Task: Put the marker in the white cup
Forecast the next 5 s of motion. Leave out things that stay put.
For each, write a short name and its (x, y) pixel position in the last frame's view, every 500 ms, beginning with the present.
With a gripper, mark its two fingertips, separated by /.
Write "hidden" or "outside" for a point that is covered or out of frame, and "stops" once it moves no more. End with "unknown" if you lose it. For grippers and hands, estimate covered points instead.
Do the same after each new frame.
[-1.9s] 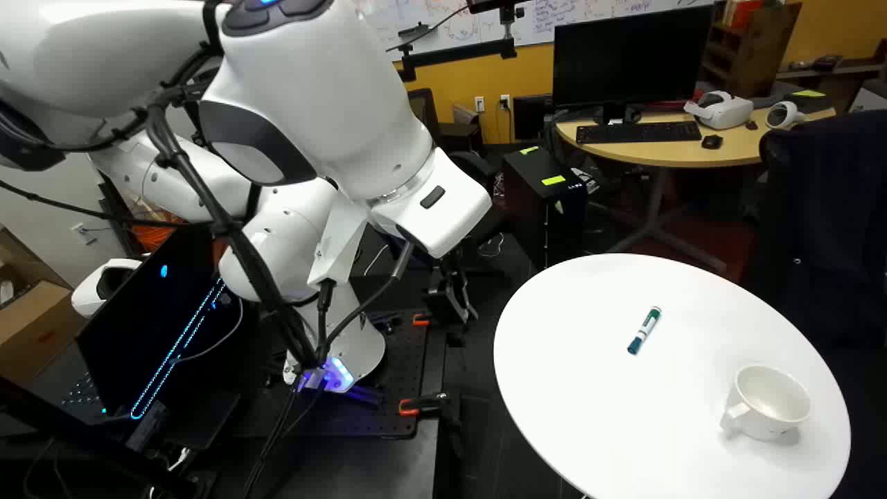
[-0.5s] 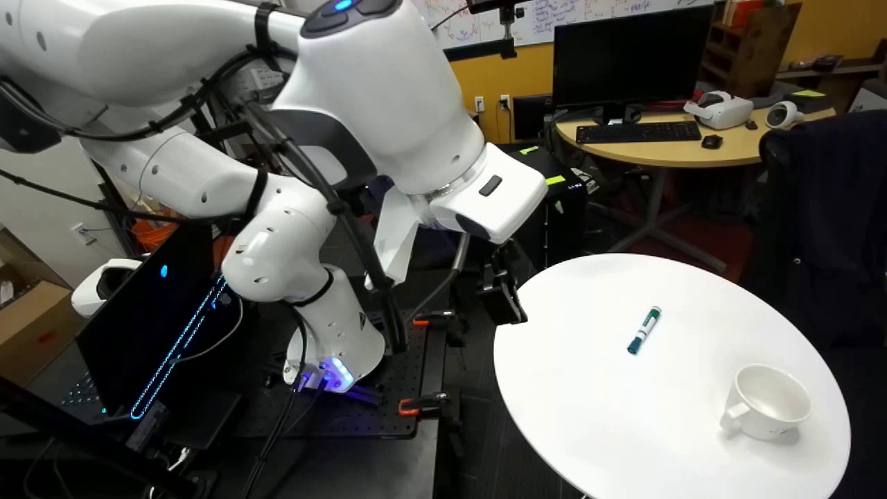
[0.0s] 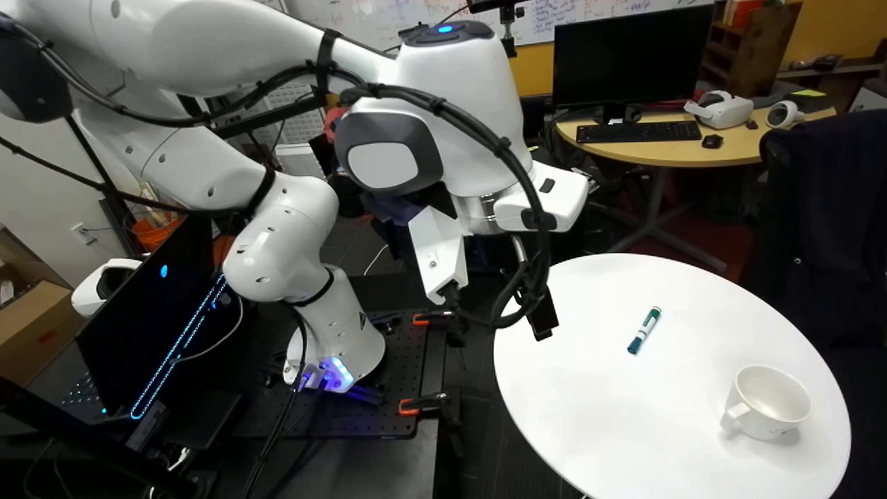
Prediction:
gripper: (545, 334)/(519, 290) (601, 337)/(552, 310) (609, 324)/(556, 306) (617, 323)/(563, 308) (630, 331)/(576, 318) (630, 330)/(577, 317) (639, 317)/(587, 306) (655, 323)/(603, 312) (659, 339)/(608, 329) (656, 342)/(608, 329) (660, 335)/(613, 325)

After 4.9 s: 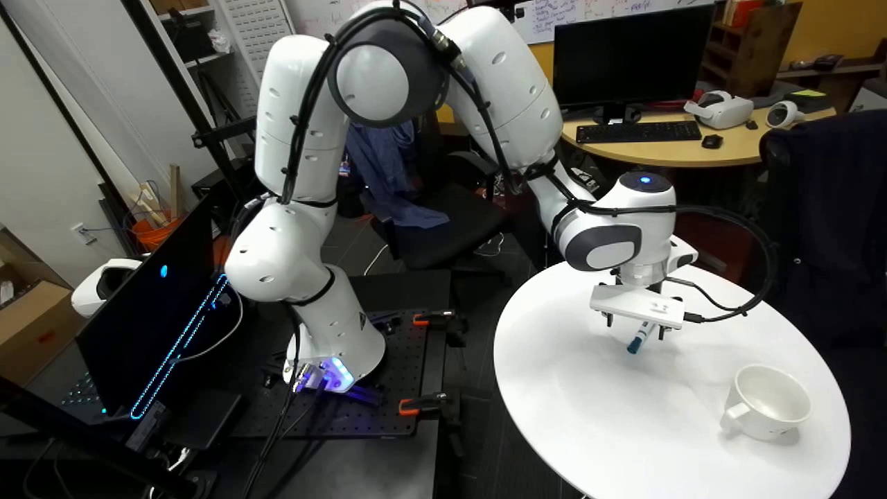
green and white marker: (644, 330) (644, 330) (644, 330) (644, 330) (647, 332) (648, 329) (657, 322) (668, 314) (687, 323) (705, 329) (714, 344)
gripper: (660, 335)/(612, 325) (665, 336)/(618, 325) (667, 338)/(625, 328) (663, 340)/(631, 332) (654, 335)/(644, 333) (654, 334)/(644, 332) (660, 321)/(650, 319) (674, 313)/(663, 311) (695, 323)/(683, 321) (713, 331)/(700, 328) (733, 346)/(719, 344)

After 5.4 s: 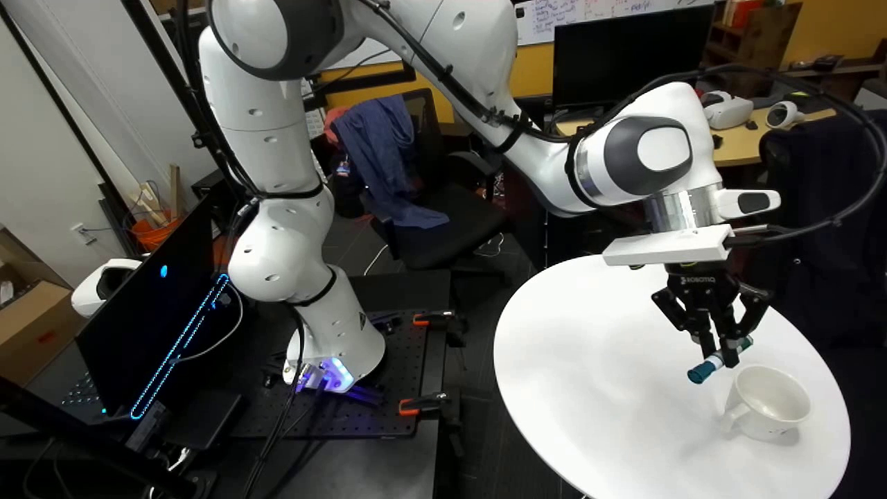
green and white marker: (721, 359) (712, 368) (746, 366) (780, 379) (777, 388) (773, 393) (784, 396) (796, 398) (795, 403) (784, 409) (784, 409)
gripper: (732, 362)/(715, 360) (720, 375)/(703, 373) (765, 366)/(746, 366) (796, 381)/(777, 382) (787, 390)/(769, 391) (778, 397)/(761, 398) (791, 399)/(775, 401) (810, 402)/(794, 404) (809, 401)/(792, 404) (824, 391)/(767, 398) (850, 379)/(770, 389)

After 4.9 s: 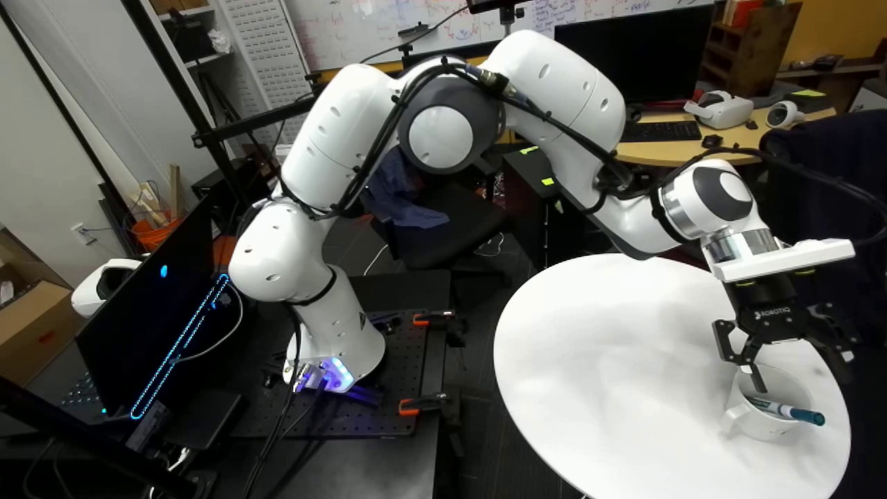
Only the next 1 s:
gripper: (844, 382)/(766, 391) (859, 355)/(768, 363) (790, 338)/(715, 334)

